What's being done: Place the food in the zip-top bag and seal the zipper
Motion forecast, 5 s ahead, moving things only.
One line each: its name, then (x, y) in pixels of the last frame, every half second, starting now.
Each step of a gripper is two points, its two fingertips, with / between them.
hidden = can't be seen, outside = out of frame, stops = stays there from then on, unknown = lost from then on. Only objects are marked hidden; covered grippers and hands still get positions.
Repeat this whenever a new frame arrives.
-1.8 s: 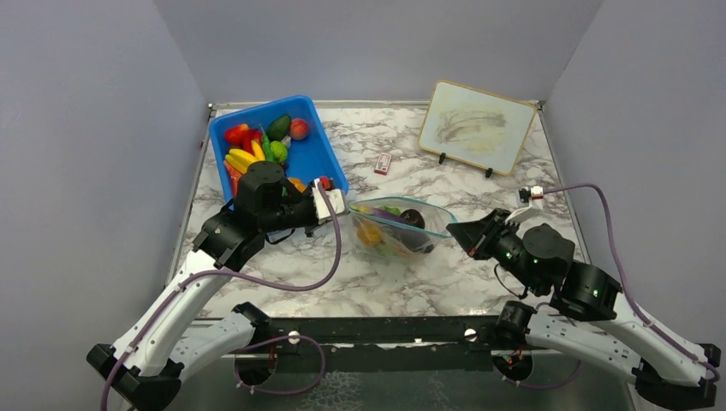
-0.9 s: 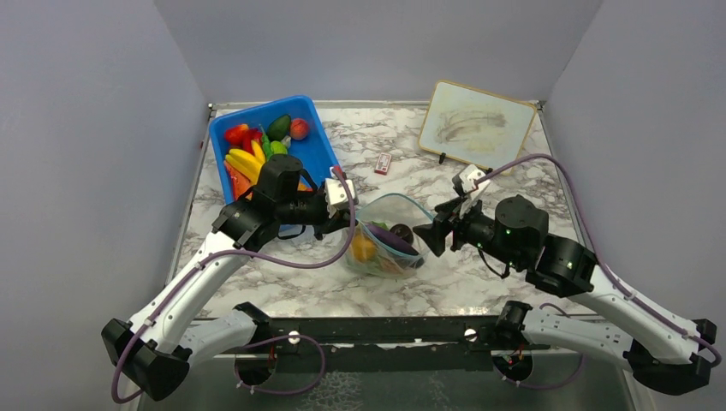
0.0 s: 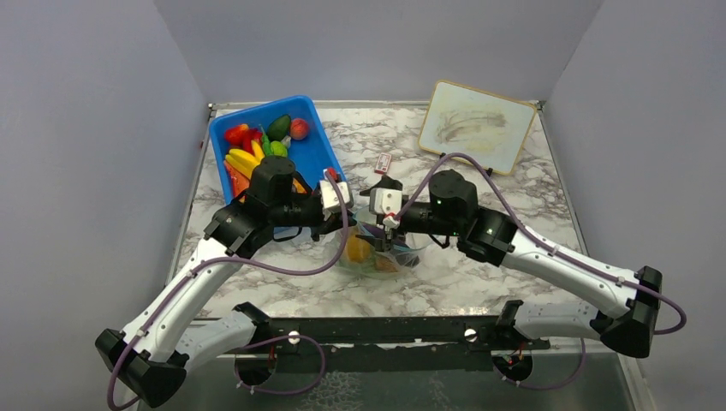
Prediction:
clear zip-top bag with toy food: (381, 242) (380, 246) (381, 250) (382, 253) (382, 253) (381, 254) stops
robot's left gripper: (357, 220)/(357, 220) (355, 225)/(355, 225) (351, 213)/(354, 233) (356, 212)/(360, 234) (363, 224)/(363, 224) (364, 227)/(364, 227) (364, 227)/(364, 227) (364, 229)/(364, 229) (363, 232)/(363, 232) (362, 232)/(362, 232) (364, 226)/(364, 238)
robot's right gripper: (355, 234)/(358, 195) (355, 224)/(356, 217) (367, 223)/(368, 221) (371, 226)/(371, 224) (371, 228)/(371, 226) (364, 231)/(365, 220) (360, 229)/(360, 225) (362, 229)/(363, 224) (370, 230)/(370, 226) (378, 230)/(379, 227) (381, 231)/(382, 227)

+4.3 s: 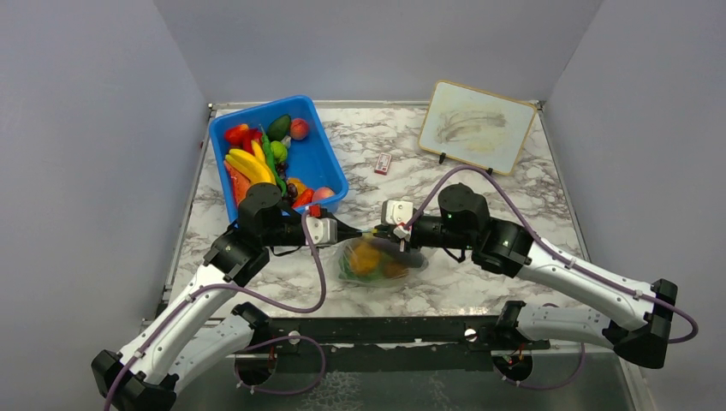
clear zip-top bag with toy food: (378, 259) (378, 259) (379, 259) (379, 259) (376, 252) (375, 247) (381, 245) (381, 244) (363, 243) (363, 248) (373, 250)
robot's left gripper: (362, 233)/(362, 233) (363, 231)/(363, 231) (368, 222)/(368, 240) (369, 231)/(369, 231) (363, 224)/(363, 224) (354, 217)/(354, 217) (351, 213)/(351, 213) (348, 209)/(348, 209) (350, 207)/(350, 207) (356, 214)/(356, 214) (358, 215)/(358, 216)
robot's right gripper: (375, 230)/(375, 227) (381, 229)/(382, 226) (376, 234)/(376, 231) (373, 233)/(374, 230) (383, 226)/(383, 222) (401, 225)/(402, 221) (432, 228)/(434, 225) (473, 232)/(474, 230) (448, 232)/(456, 220) (396, 241)/(406, 212) (381, 234)/(381, 232)

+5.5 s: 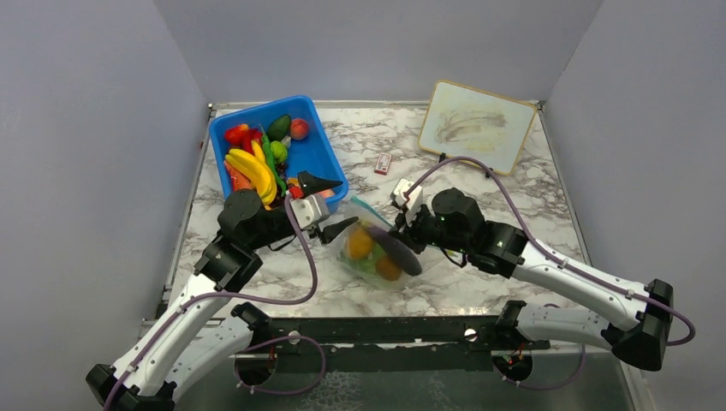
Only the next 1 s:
clear zip-top bag with toy food: (379, 245) (403, 224) (427, 222)
robot's left gripper: (344, 183)/(358, 215) (328, 172)/(352, 207) (325, 176)/(351, 205)
robot's right gripper: (389, 230)/(390, 229) (430, 197)/(431, 196) (435, 189)/(458, 180)

